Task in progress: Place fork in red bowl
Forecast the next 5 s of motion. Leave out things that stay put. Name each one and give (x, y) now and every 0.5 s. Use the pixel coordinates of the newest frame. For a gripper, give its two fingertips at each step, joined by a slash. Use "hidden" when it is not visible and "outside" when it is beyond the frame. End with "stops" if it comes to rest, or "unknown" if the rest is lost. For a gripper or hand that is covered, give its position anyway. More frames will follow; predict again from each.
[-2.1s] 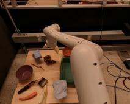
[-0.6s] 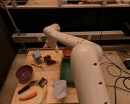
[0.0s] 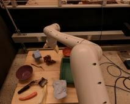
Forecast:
robot's right gripper: (56, 52)/(44, 48) (56, 49)/(43, 49) (58, 49)/(45, 51) (59, 52)/(48, 56) (57, 55)/(49, 64) (52, 58)/(43, 67) (49, 60)/(39, 69) (49, 60)/(39, 69) (44, 63)/(35, 72) (44, 63)/(35, 72) (43, 65)/(38, 71)

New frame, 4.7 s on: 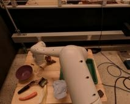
dark metal fork: (38, 67) (38, 67) (38, 67) (38, 67) (38, 67) (38, 67) (37, 66) (37, 65) (38, 60) (42, 53) (53, 50)
robot's right gripper: (44, 64)/(36, 72) (43, 66)/(38, 71) (43, 66)/(38, 71) (43, 65)/(38, 70) (43, 65)/(38, 70) (43, 65)/(38, 70) (41, 67)/(39, 69) (41, 67)/(40, 67) (41, 61)/(40, 62) (45, 53)/(44, 54) (54, 52)/(53, 52)

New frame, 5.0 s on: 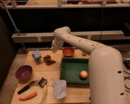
dark metal fork: (53, 50) (60, 49) (65, 50) (68, 51) (70, 52) (70, 52) (70, 52) (70, 54) (70, 54) (70, 53) (70, 53)
robot's right gripper: (54, 52)/(53, 52) (60, 51)/(60, 51) (65, 51)/(64, 51) (69, 53)/(68, 53) (71, 54)/(70, 54) (72, 54)/(71, 54) (71, 53)/(70, 53) (71, 55)/(71, 55) (71, 56)/(70, 56) (73, 55)/(71, 55) (75, 54)/(68, 54)

